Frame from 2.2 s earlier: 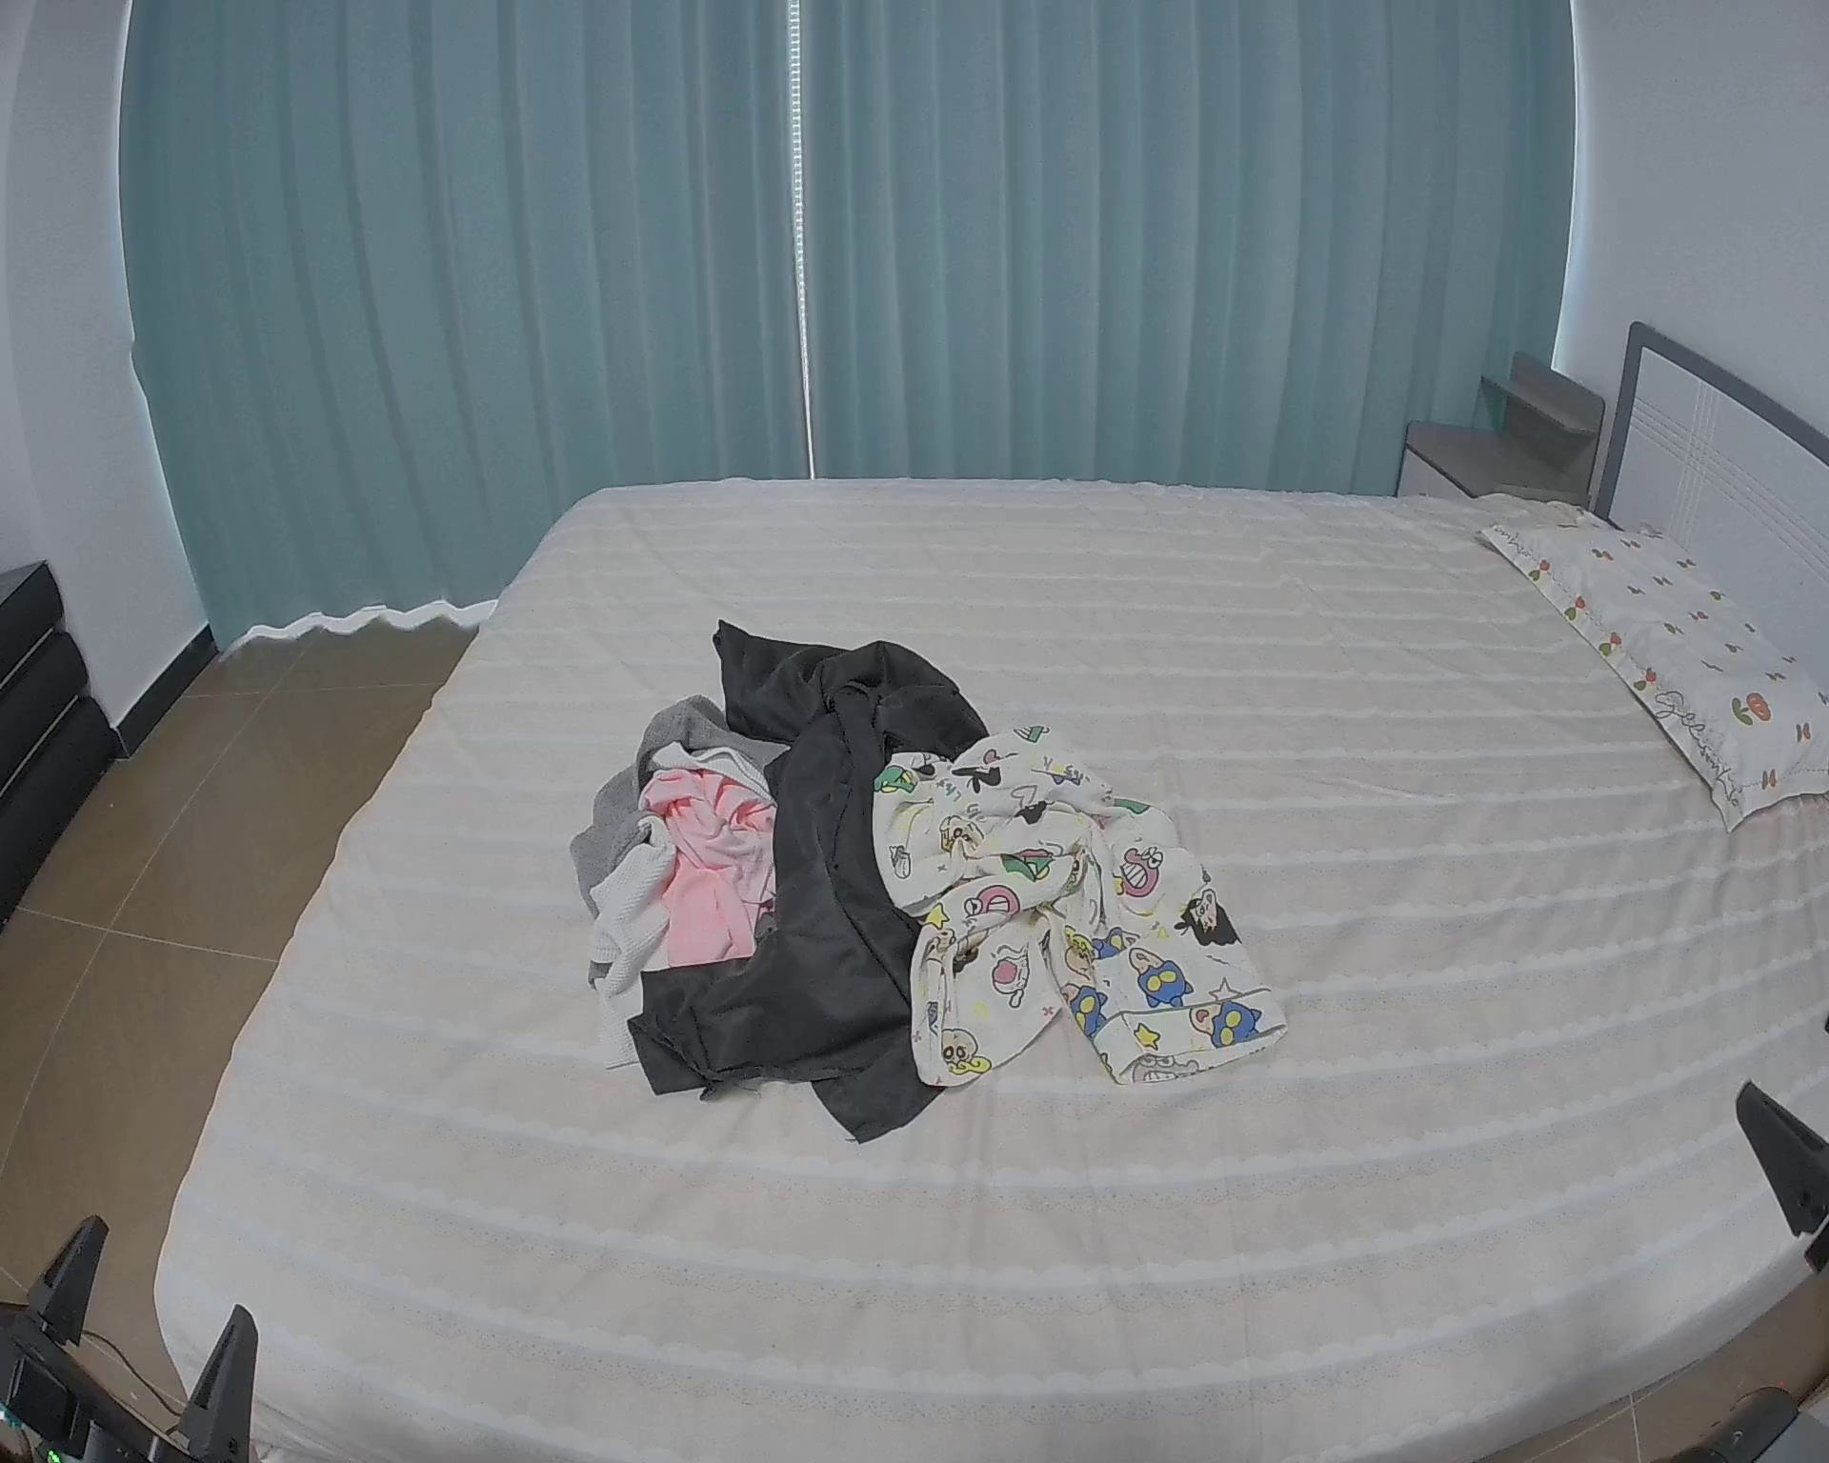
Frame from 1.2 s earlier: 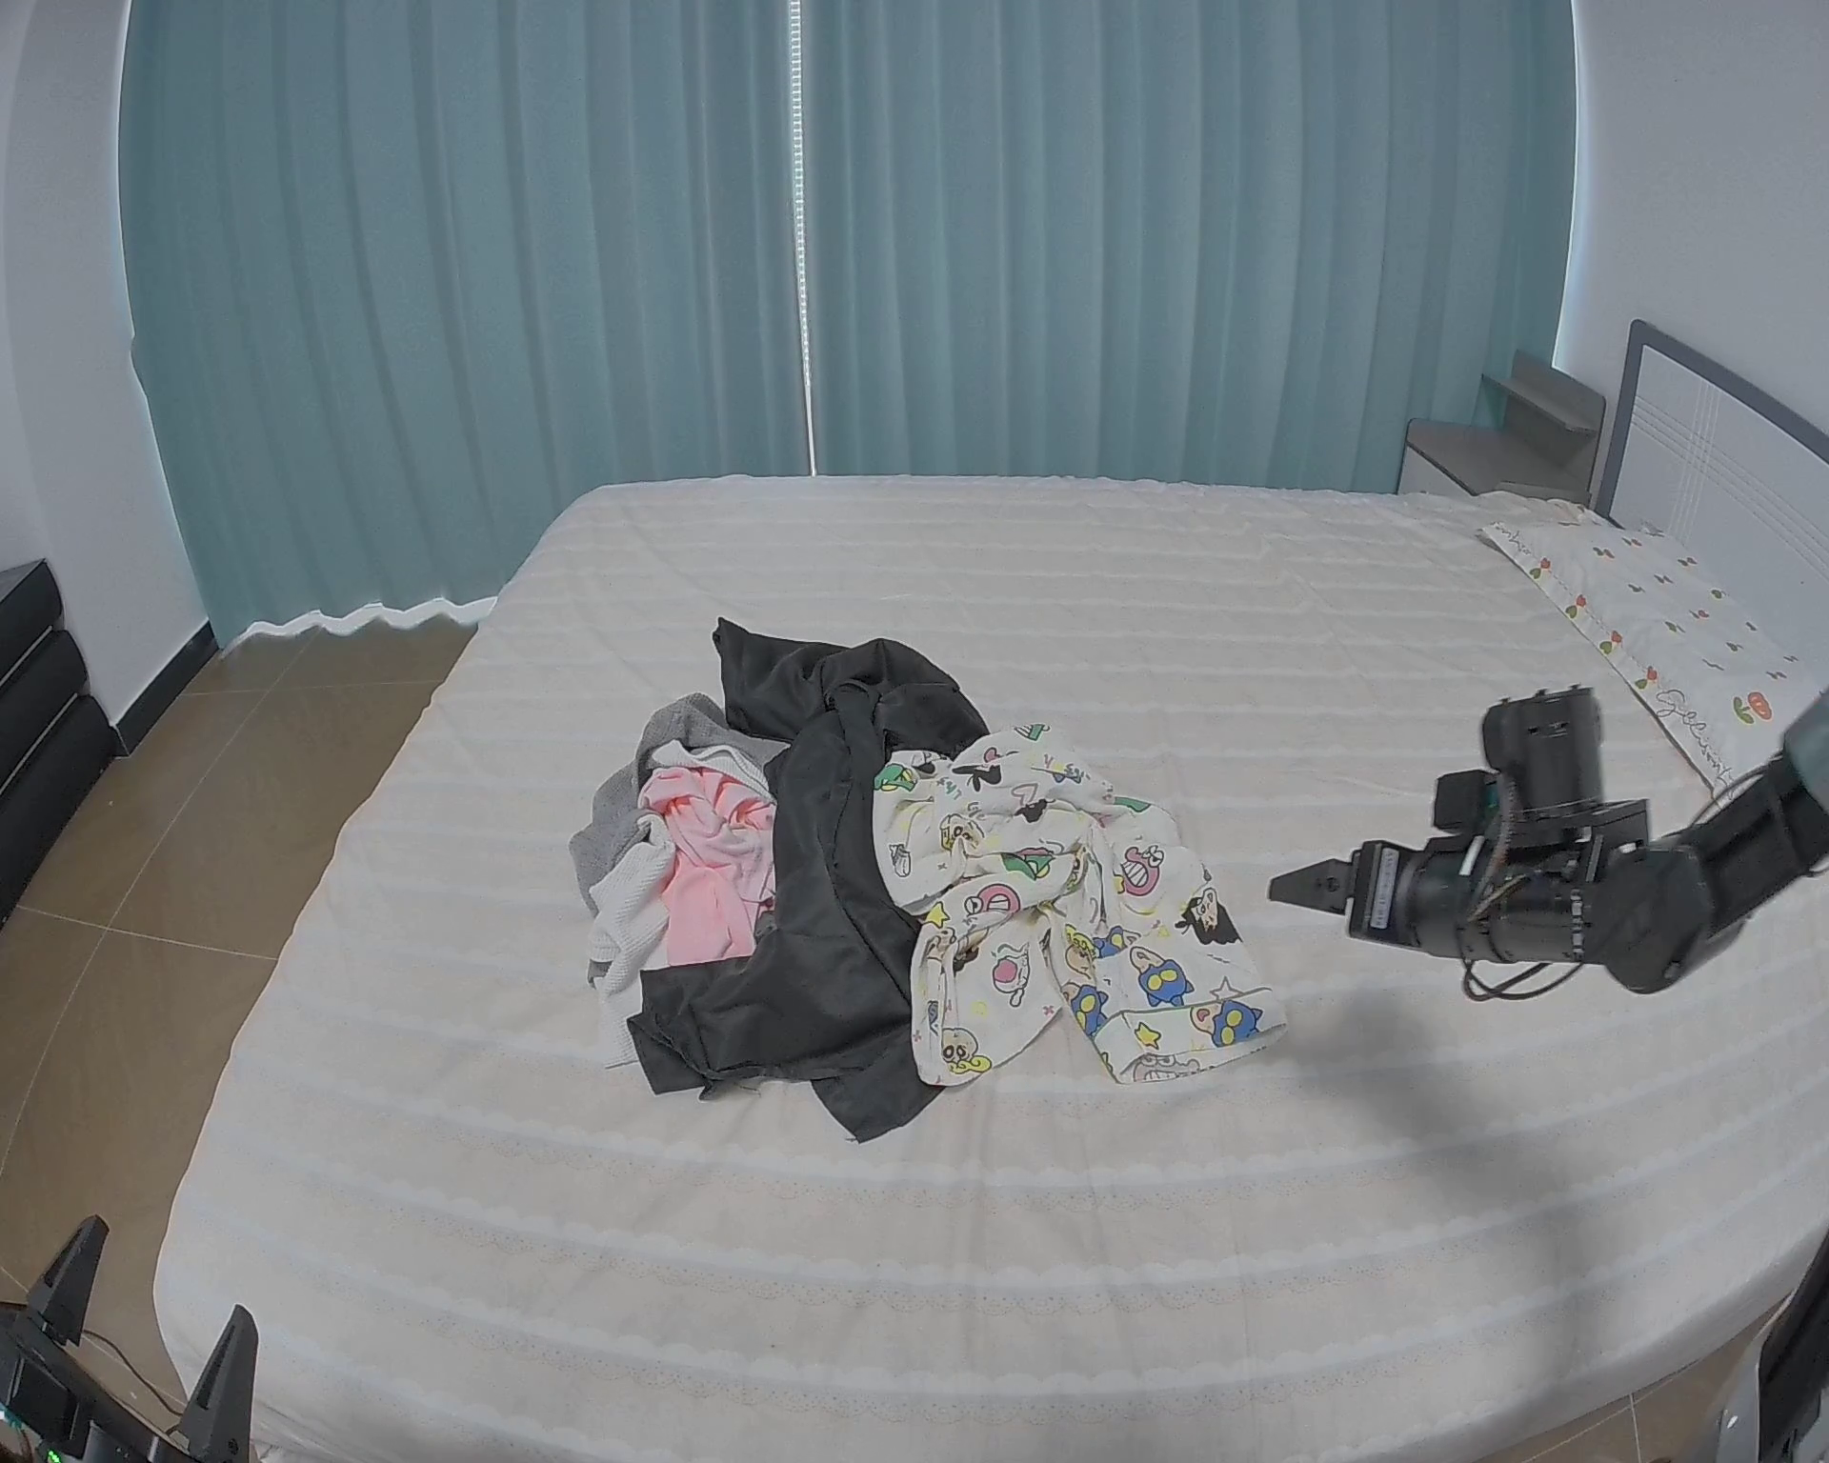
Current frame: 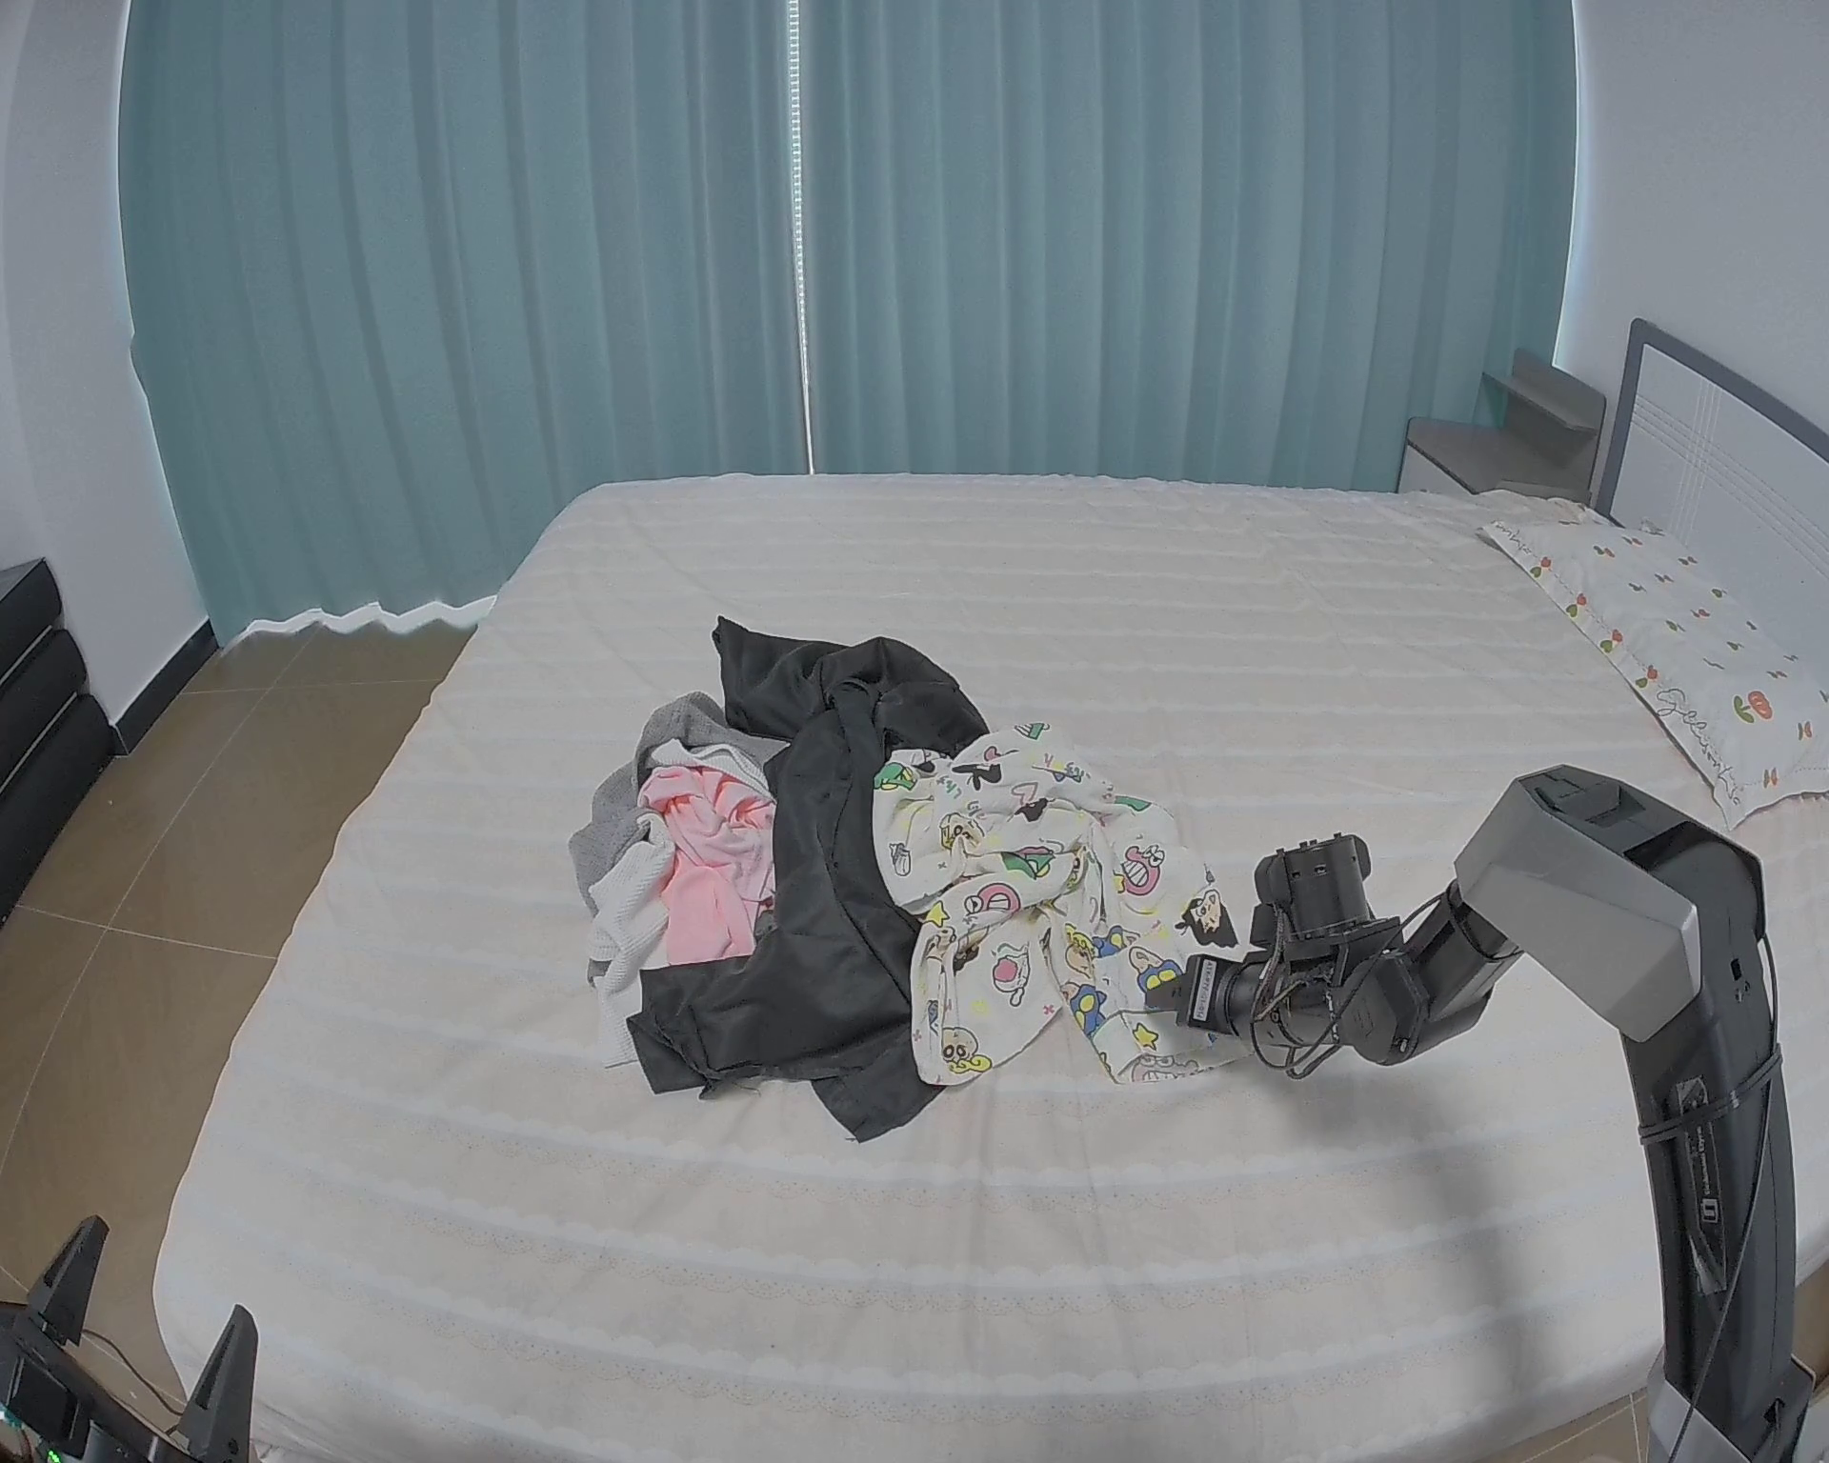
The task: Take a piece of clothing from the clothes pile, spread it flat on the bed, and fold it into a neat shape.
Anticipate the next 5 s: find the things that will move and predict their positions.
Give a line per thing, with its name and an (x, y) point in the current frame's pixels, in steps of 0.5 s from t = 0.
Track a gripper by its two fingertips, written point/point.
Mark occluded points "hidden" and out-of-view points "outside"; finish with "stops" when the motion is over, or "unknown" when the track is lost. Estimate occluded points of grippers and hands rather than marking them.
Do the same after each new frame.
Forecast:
cartoon print pajama shirt: (1057, 897) (1060, 901) (1076, 913) (1149, 931) (1320, 926) (1316, 916) (1305, 894) (1303, 886) (1309, 886) (1321, 859) (1319, 866)
robot's left gripper: (104, 1224)/(241, 1309) (105, 1224)/(241, 1309) (104, 1224)/(241, 1309) (58, 1178)/(187, 1274) (139, 971)/(241, 1161) (651, 1095)/(754, 1283) (867, 1096)/(1007, 1222) (959, 993)/(1119, 1053) (1044, 1001)/(1205, 1055) (992, 985)/(1151, 1016) (970, 1033)/(1078, 1055)
robot's right gripper: (1166, 1000)/(1208, 1010) (1201, 1013)/(1205, 1014) (1270, 1043)/(1274, 1045) (1410, 877)/(1413, 878) (1513, 549)/(1512, 552) (1493, 320)/(1492, 327) (1383, 276)/(1384, 284) (1391, 268)/(1391, 277) (1382, 287)/(1383, 295) (1427, 208)/(1427, 217) (1476, 173)/(1473, 183)

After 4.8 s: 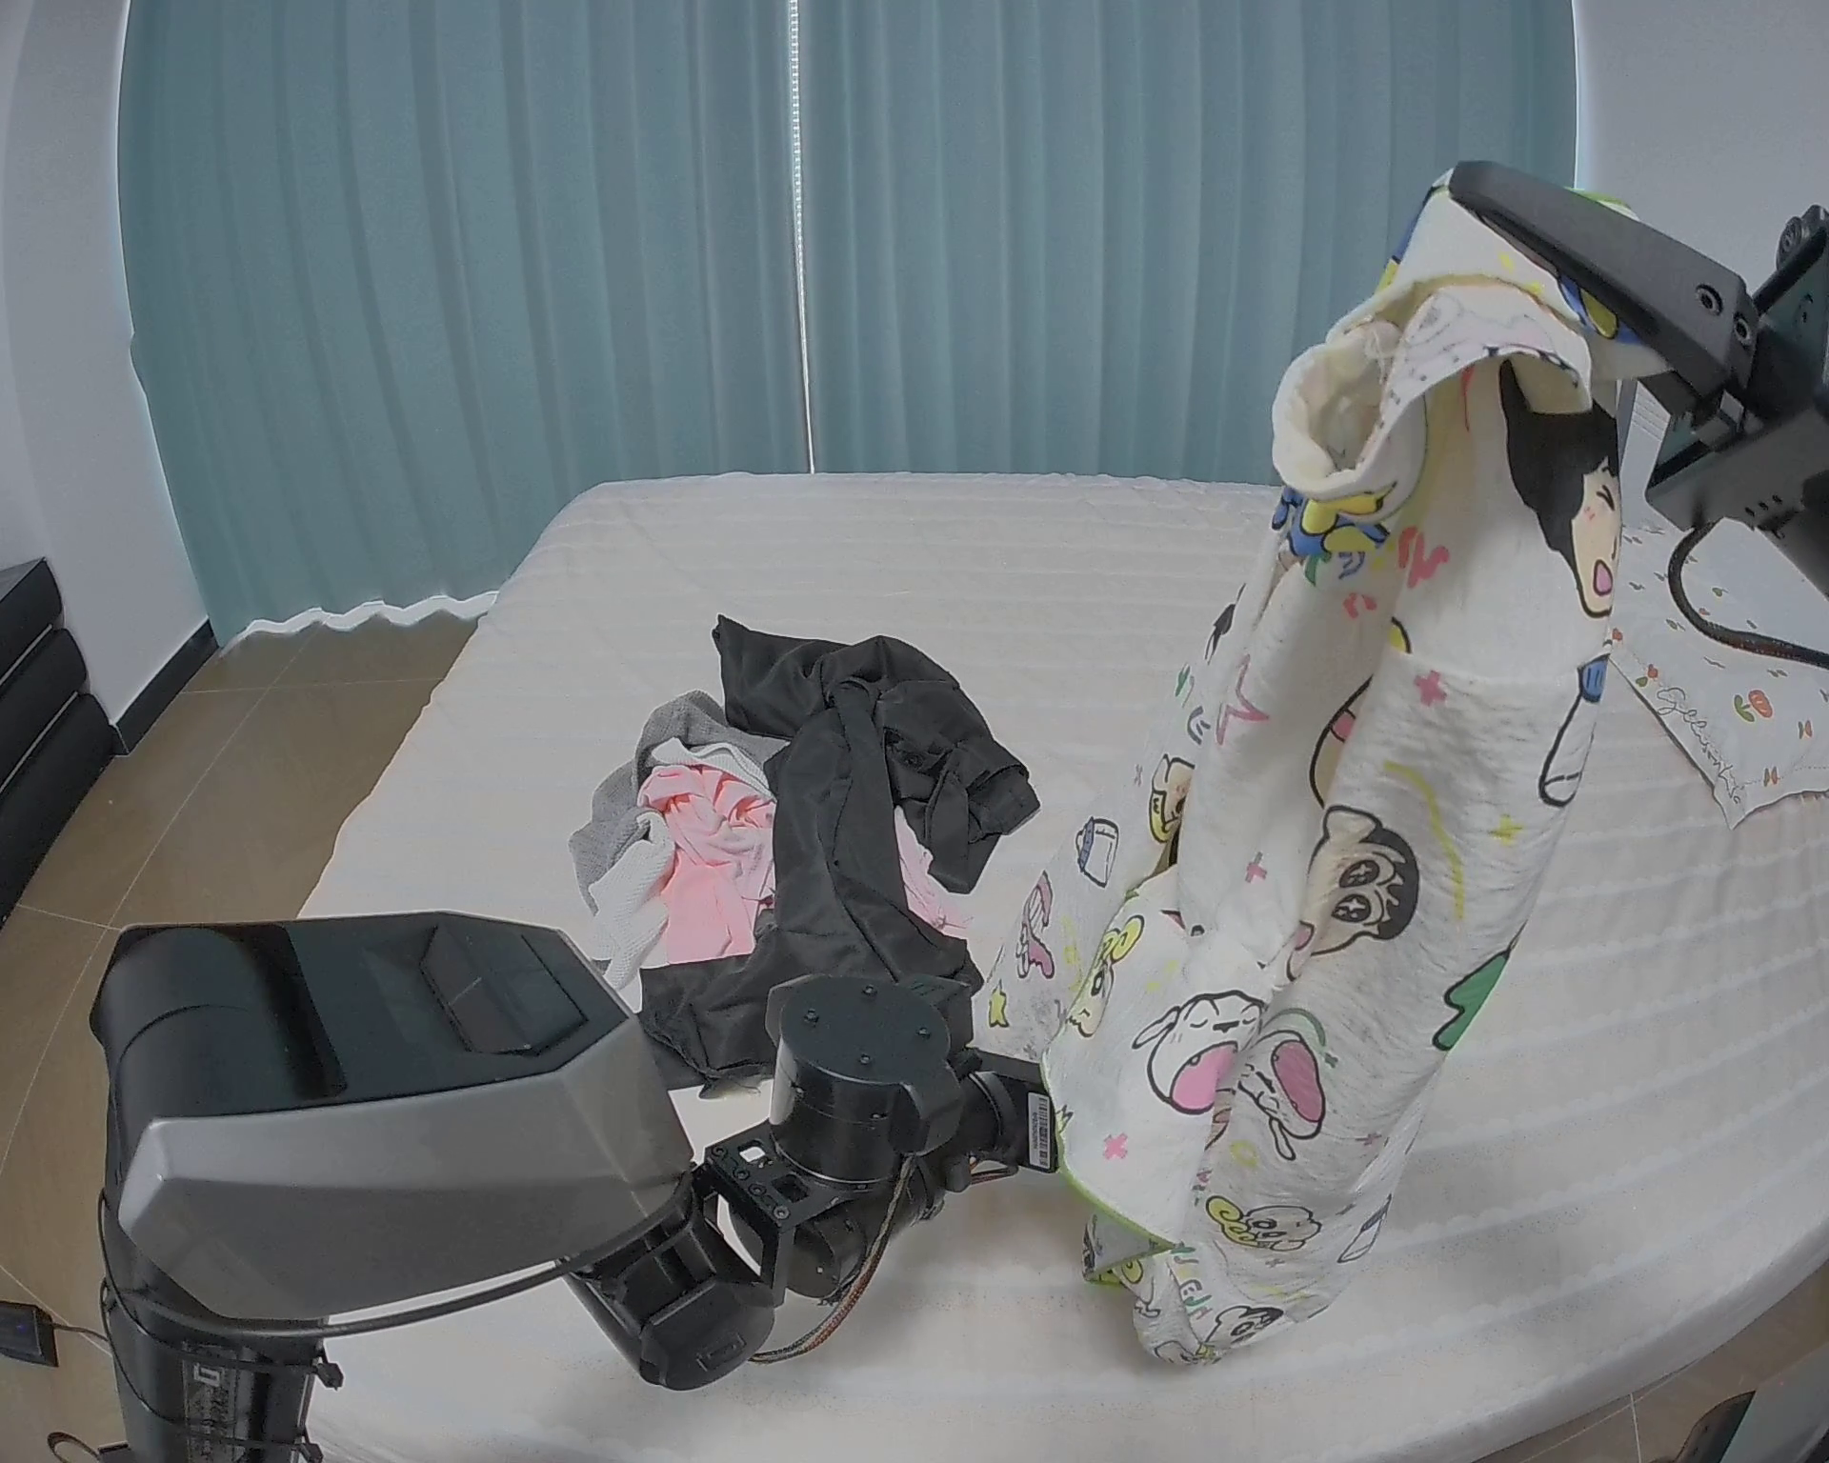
cartoon print pajama shirt: (1329, 843) (1303, 901) (1277, 960) (1234, 940) (1186, 900) (1175, 872) (1206, 883) (1215, 920) (1215, 920) (1225, 921) (1238, 929)
robot's left gripper: (958, 1014)/(1115, 1044) (977, 1095)/(983, 1097) (802, 991)/(809, 992) (672, 630)/(680, 628) (560, 677)/(568, 675) (591, 812)/(600, 813) (595, 799)/(603, 798) (617, 805)/(625, 805) (634, 802)/(643, 801) (675, 796)/(684, 795) (690, 804)/(698, 804)
robot's right gripper: (1469, 158)/(1467, 168) (1488, 209)/(1487, 218) (1552, 405)/(1553, 411) (1620, 226)/(1621, 233) (1647, 354)/(1647, 360) (1692, 345)/(1691, 352) (1738, 319)/(1736, 327) (1750, 328)/(1748, 336) (1747, 344)/(1745, 351) stops

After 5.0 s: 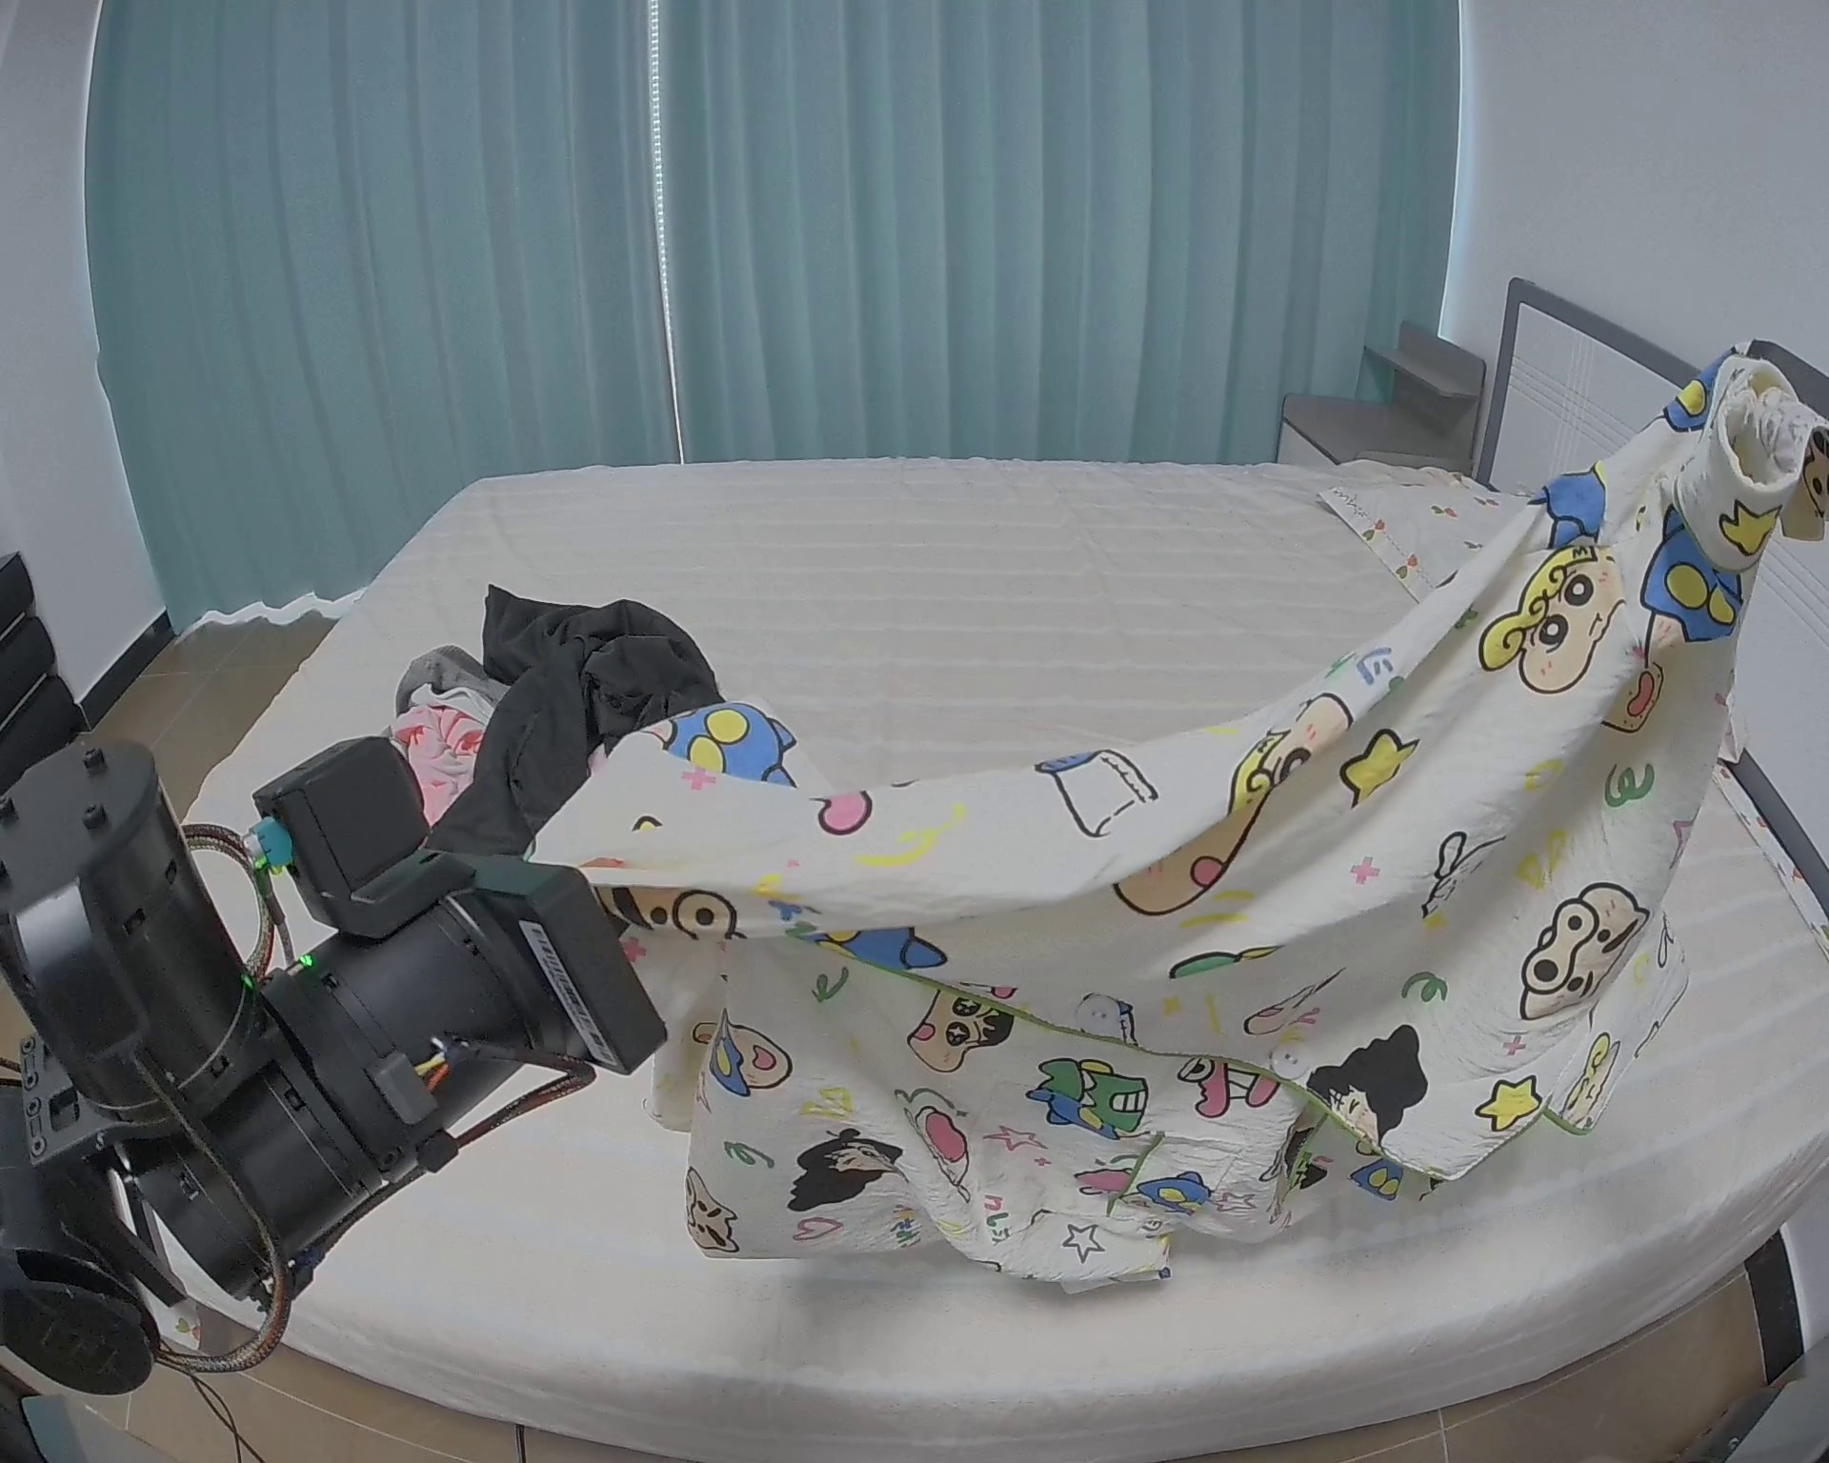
cartoon print pajama shirt: (1238, 929) (1246, 931) (1257, 937) (1257, 923) (1280, 1034) (1263, 1088) (1221, 1103) (1170, 1111) (1121, 1138) (1090, 1154) (1065, 1150)
robot's left gripper: (690, 804)/(698, 804) (695, 808)/(705, 808) (700, 825)/(709, 825) (645, 850)/(654, 850) (555, 937)/(564, 940) (637, 1095)/(645, 1097) (755, 1087)/(762, 1087) (797, 1044)/(804, 1043) (816, 1021)/(822, 1020) (710, 935)/(831, 905) (644, 850)/(758, 825)
robot's right gripper: (1753, 345)/(1752, 353) (1755, 343)/(1753, 351) (1762, 345)/(1760, 353) outside outside (1755, 485)/(1752, 490) (1551, 570)/(1552, 574) (1475, 621)/(1477, 624) (1373, 719)/(1376, 721) (1305, 704)/(1362, 775) (1310, 765)/(1365, 838)

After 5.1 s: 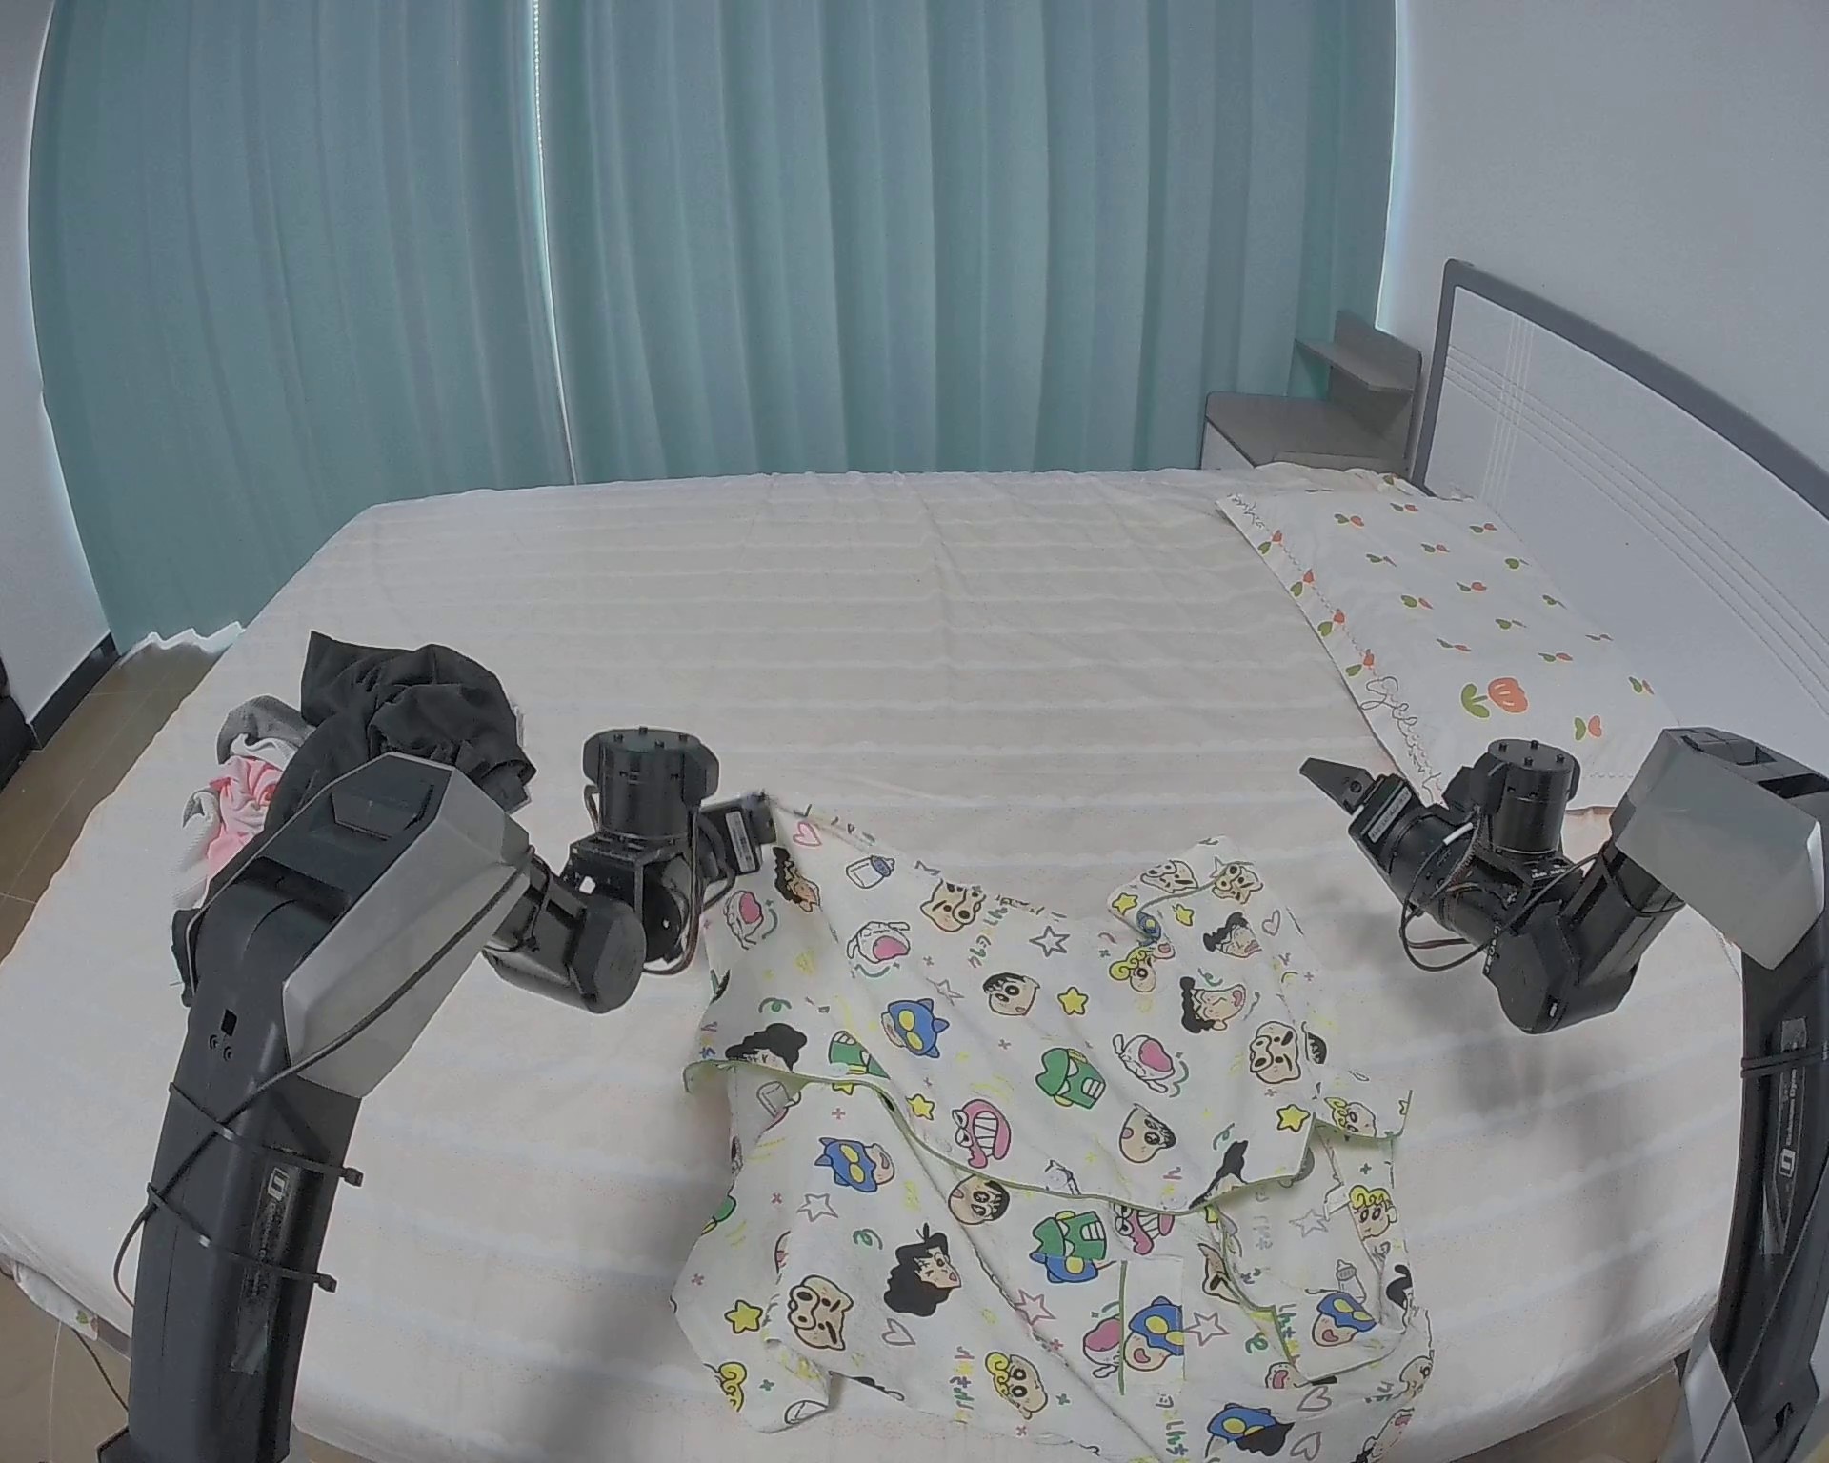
robot's left gripper: (636, 806)/(749, 777) (606, 789)/(710, 740) (612, 912)/(715, 848) (619, 1063)/(708, 978) (633, 1102)/(718, 1021) (635, 1115)/(720, 1035) stops
robot's right gripper: (1316, 778)/(1372, 850) (1378, 965)/(1441, 1018) (1397, 1060)/(1466, 1086) (1380, 1180)/(1449, 1160) (1338, 1141)/(1391, 1151) (1321, 1132)/(1374, 1148) (1323, 1141)/(1378, 1159) (1331, 1108)/(1380, 1123) (1357, 1080)/(1360, 1081) (1347, 1058)/(1350, 1060) (1352, 975)/(1355, 977)

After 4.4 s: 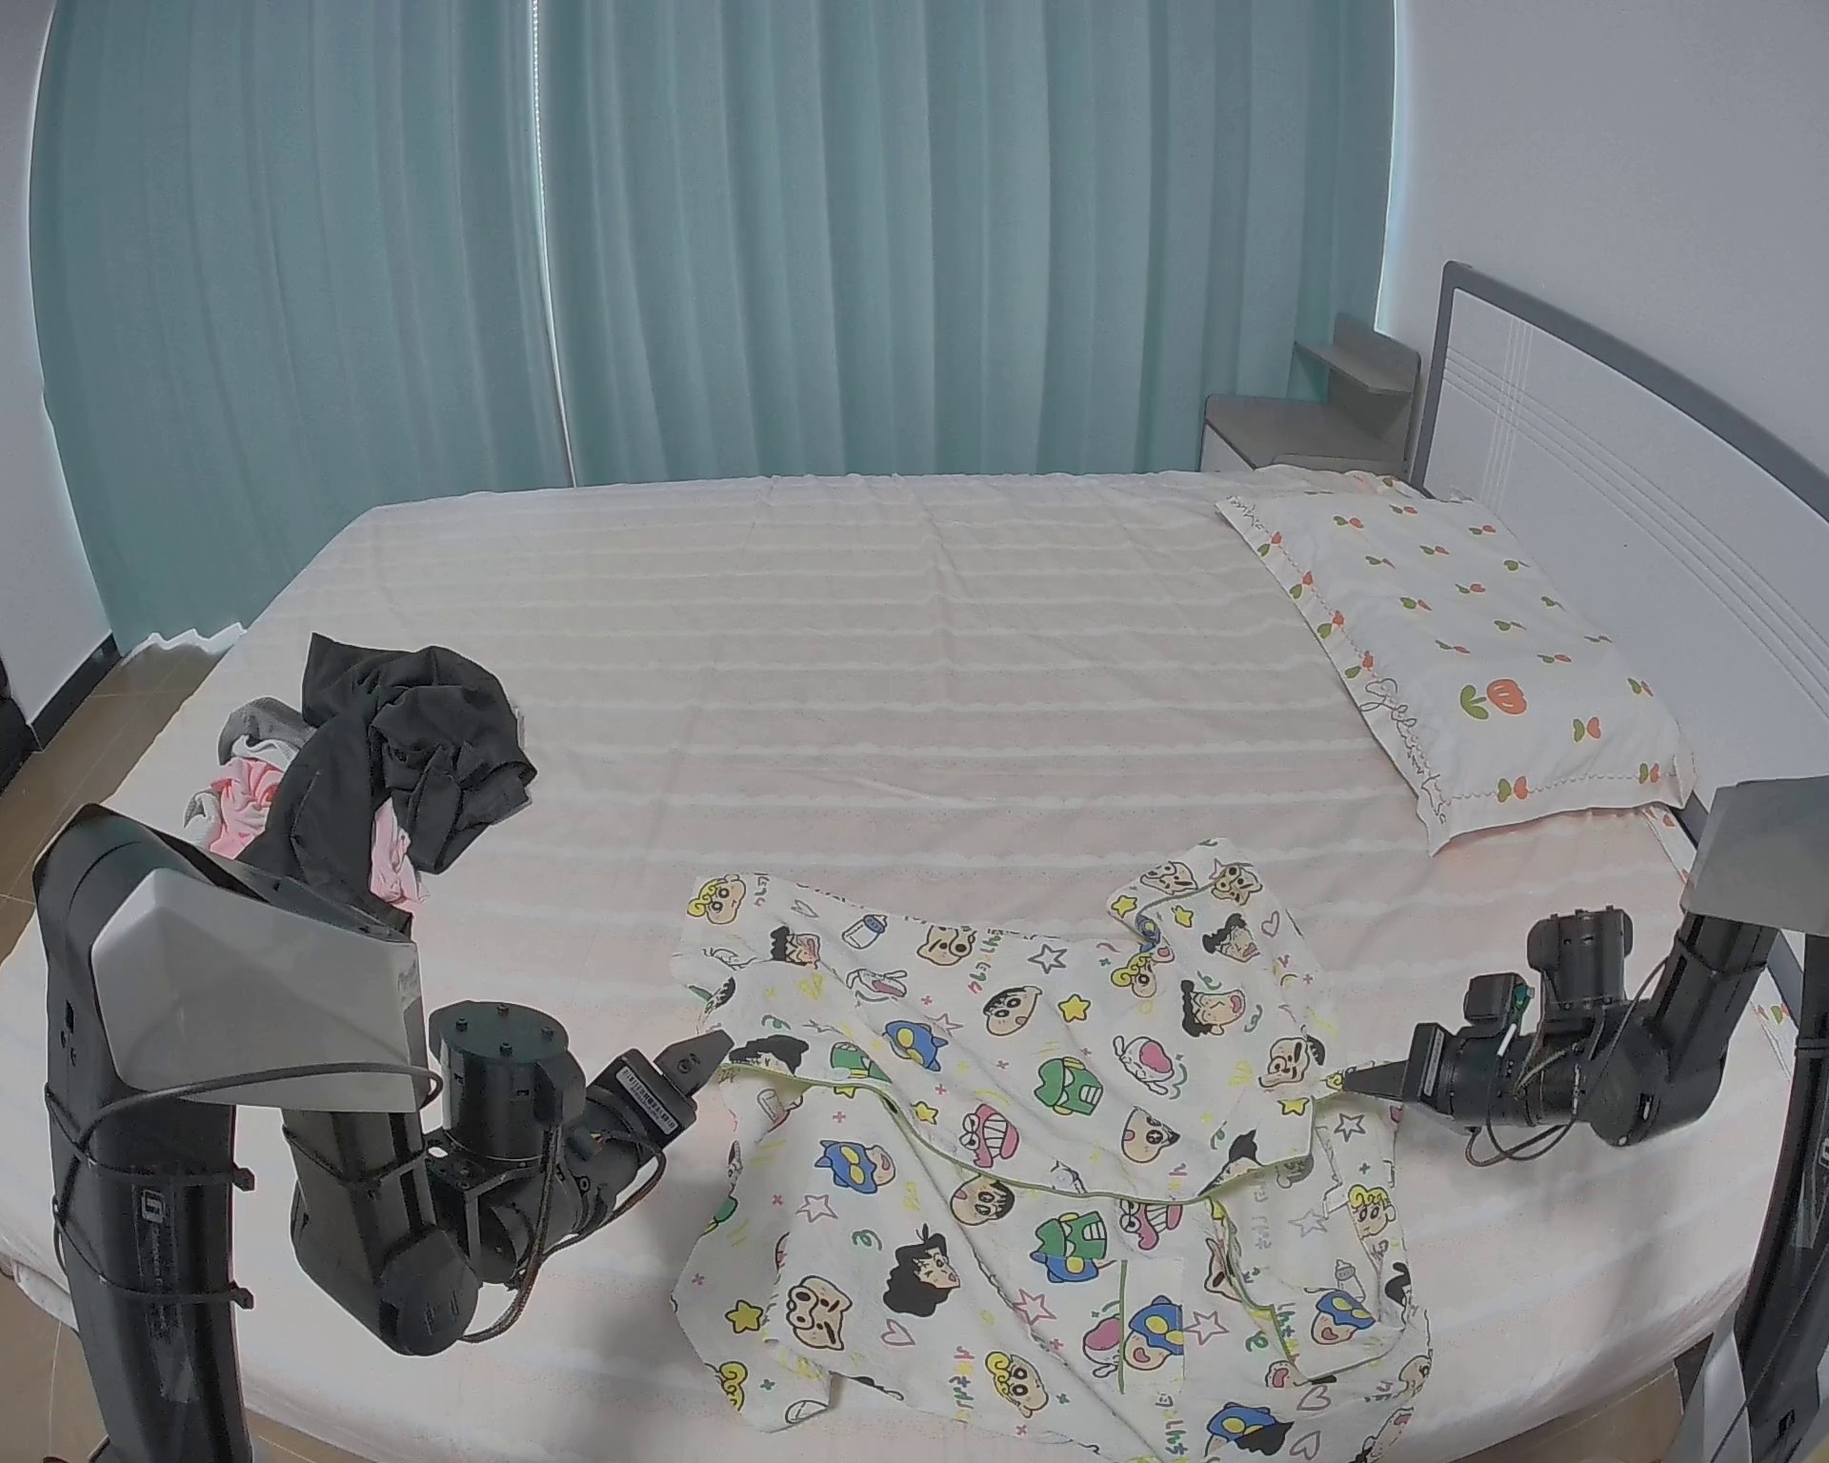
robot's right gripper: (1347, 1077)/(1350, 1078) (1351, 987)/(1354, 989) (1329, 967)/(1333, 968) (1276, 919)/(1363, 963) (1318, 996)/(1402, 1041) (1396, 1128)/(1478, 1130) (1341, 1144)/(1428, 1132) (1324, 1156)/(1420, 1126) (1371, 1161)/(1375, 1160) (1421, 1083)/(1423, 1083) (1485, 1032)/(1487, 1033)

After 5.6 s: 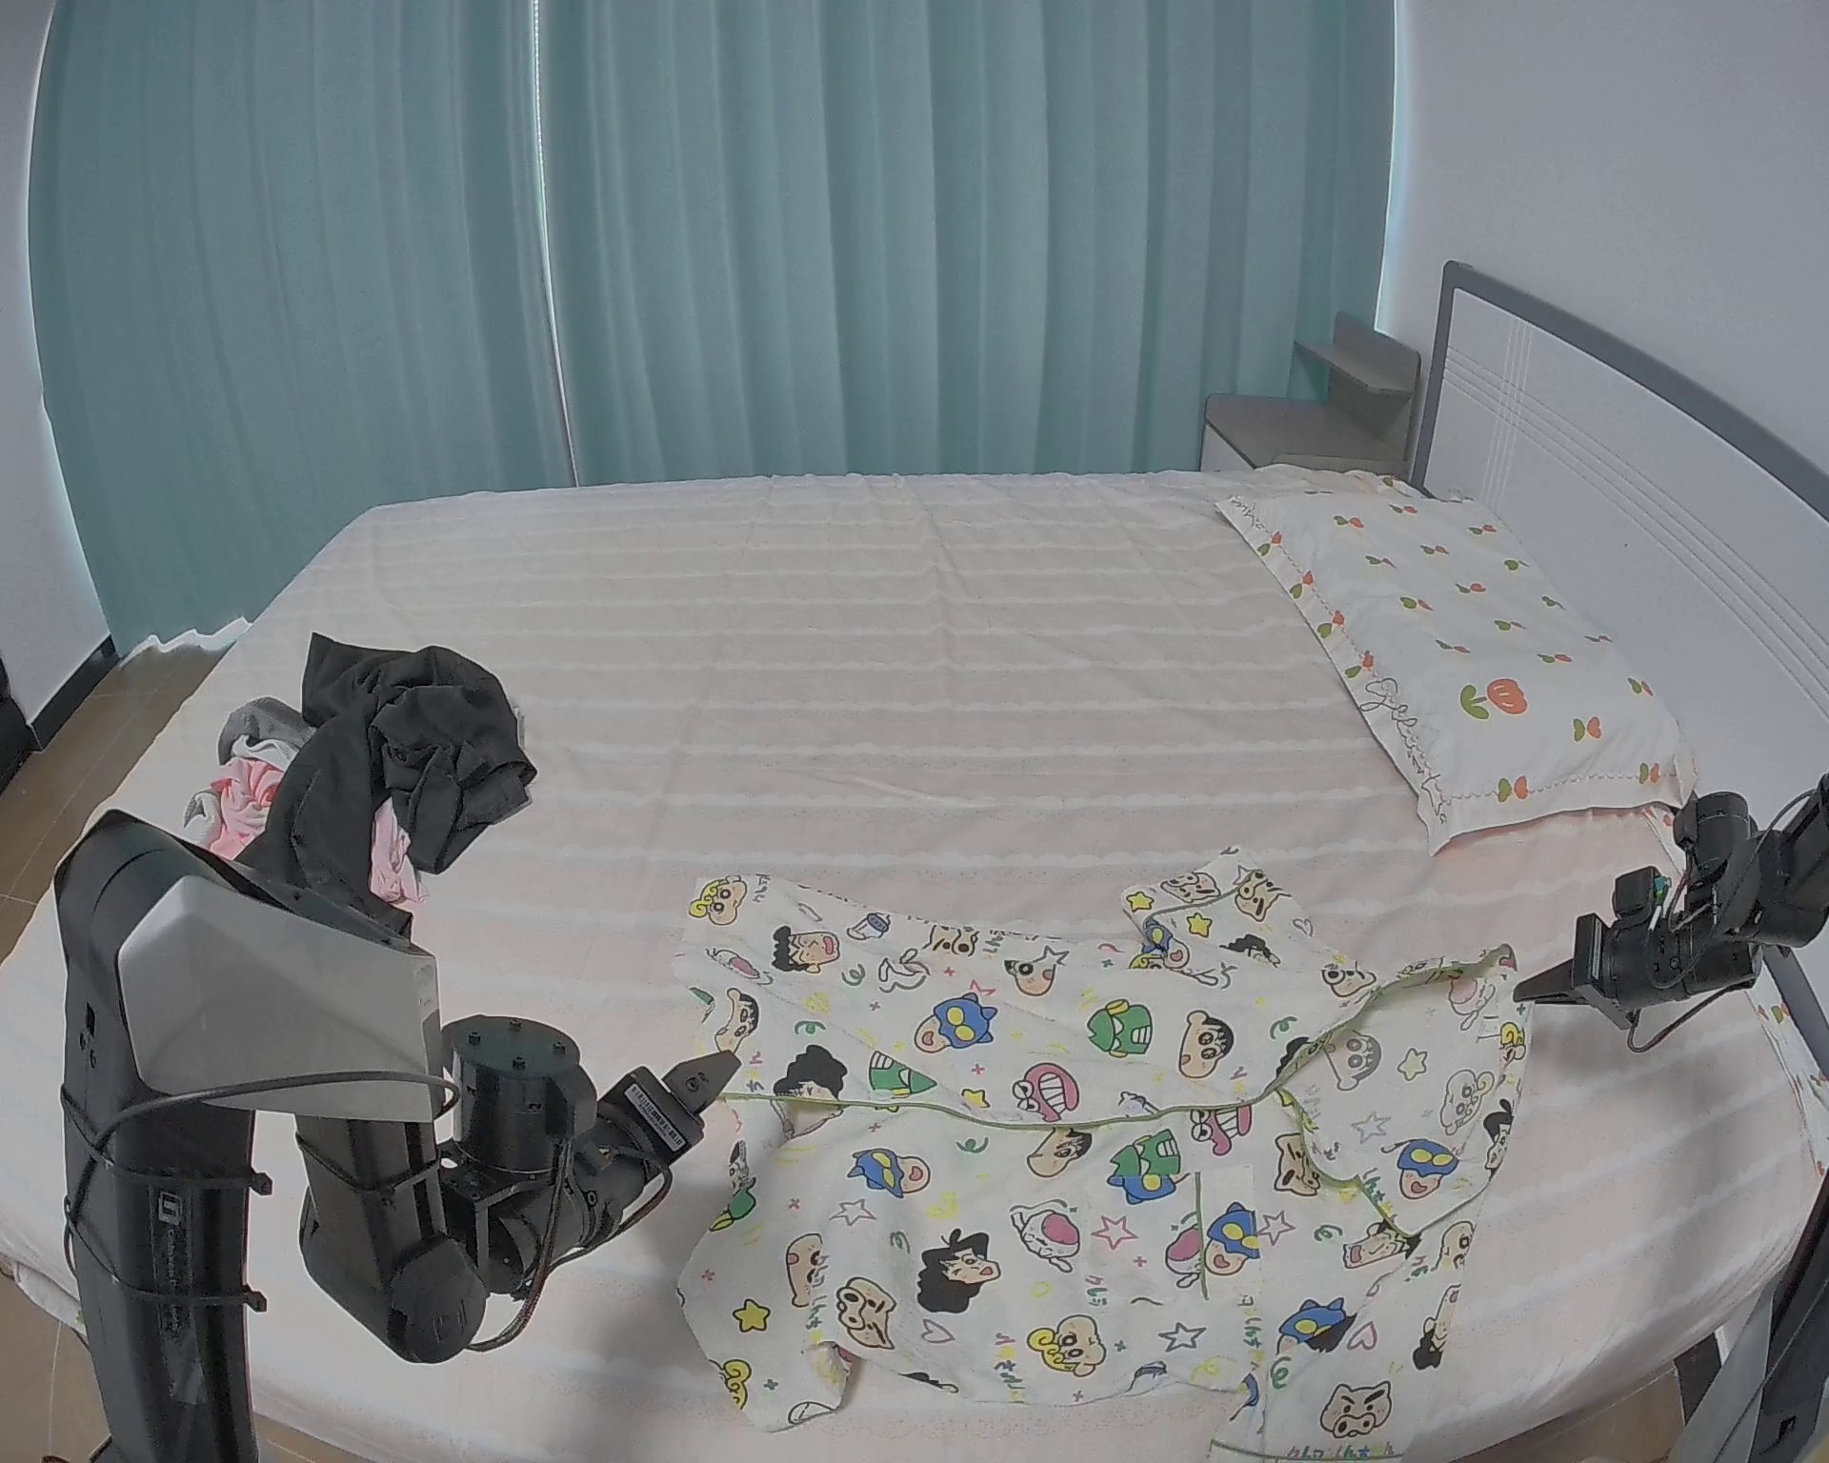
cartoon print pajama shirt: (1109, 1140) (1126, 1126) (1137, 1126) (1135, 1126) (1132, 1126) (1127, 1073) (1124, 1053) stops
robot's left gripper: (643, 1144)/(732, 1068) (669, 1192)/(770, 1131) (696, 1234)/(810, 1202) (722, 1285)/(850, 1282) (738, 1303)/(871, 1305) (750, 1279)/(880, 1266) (740, 1270)/(875, 1278) (735, 1261)/(867, 1317) (737, 1229)/(865, 1293) (757, 1252)/(764, 1255) (684, 1255)/(690, 1259)
robot's right gripper: (1522, 991)/(1525, 992) (1550, 960)/(1552, 962) (1554, 950)/(1561, 954) (1520, 974)/(1581, 1017) (1528, 1054)/(1575, 1103) (1511, 1122)/(1559, 1150) stops

